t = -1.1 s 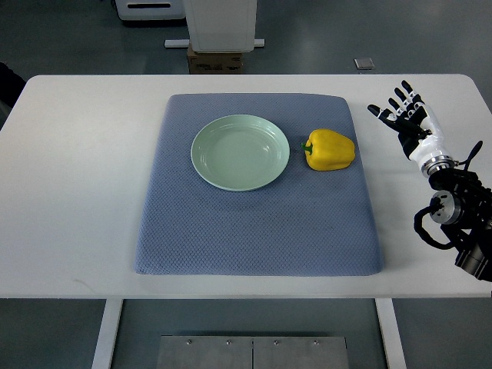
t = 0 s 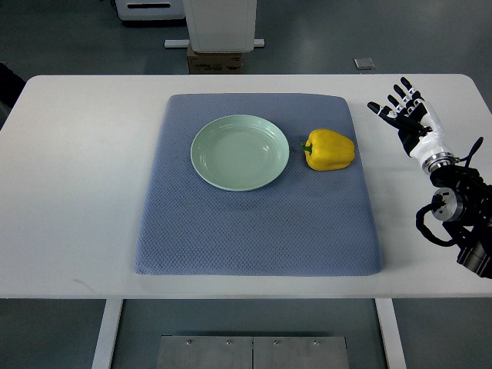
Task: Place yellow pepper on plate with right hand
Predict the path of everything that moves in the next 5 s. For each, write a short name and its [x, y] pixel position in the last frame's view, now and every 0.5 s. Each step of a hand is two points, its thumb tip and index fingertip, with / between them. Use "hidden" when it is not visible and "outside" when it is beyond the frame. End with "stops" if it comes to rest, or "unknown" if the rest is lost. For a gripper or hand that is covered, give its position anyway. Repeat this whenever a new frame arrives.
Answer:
yellow bell pepper: [329, 150] [329, 150] [329, 150] [329, 150] [329, 150] [329, 150] [329, 150] [329, 150] [329, 150] [327, 144] [326, 136]
black and white robot hand: [368, 105]/[402, 78] [370, 92]/[402, 59] [372, 79]/[403, 39] [372, 100]/[390, 41] [350, 151]/[342, 81] [335, 173]/[312, 106] [336, 173]/[315, 111] [337, 178]/[317, 118] [335, 170]/[321, 128] [335, 162]/[323, 123] [334, 153]/[325, 117]

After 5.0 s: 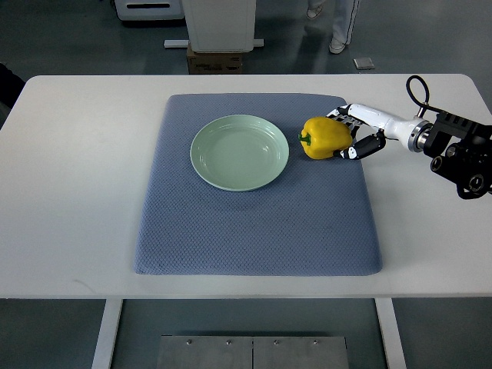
yellow bell pepper: [326, 138] [319, 111] [271, 118] [255, 129] [240, 139] [238, 143] [240, 146] stops
black and white robot hand: [334, 154]/[325, 118] [328, 128]/[319, 91] [280, 135]/[270, 98] [265, 145]/[254, 107] [250, 155]/[239, 117] [252, 142]/[252, 98] [257, 124]/[272, 72] [262, 105]/[292, 46] [279, 93]/[315, 47] [311, 94]/[348, 74] [341, 88]/[379, 74]

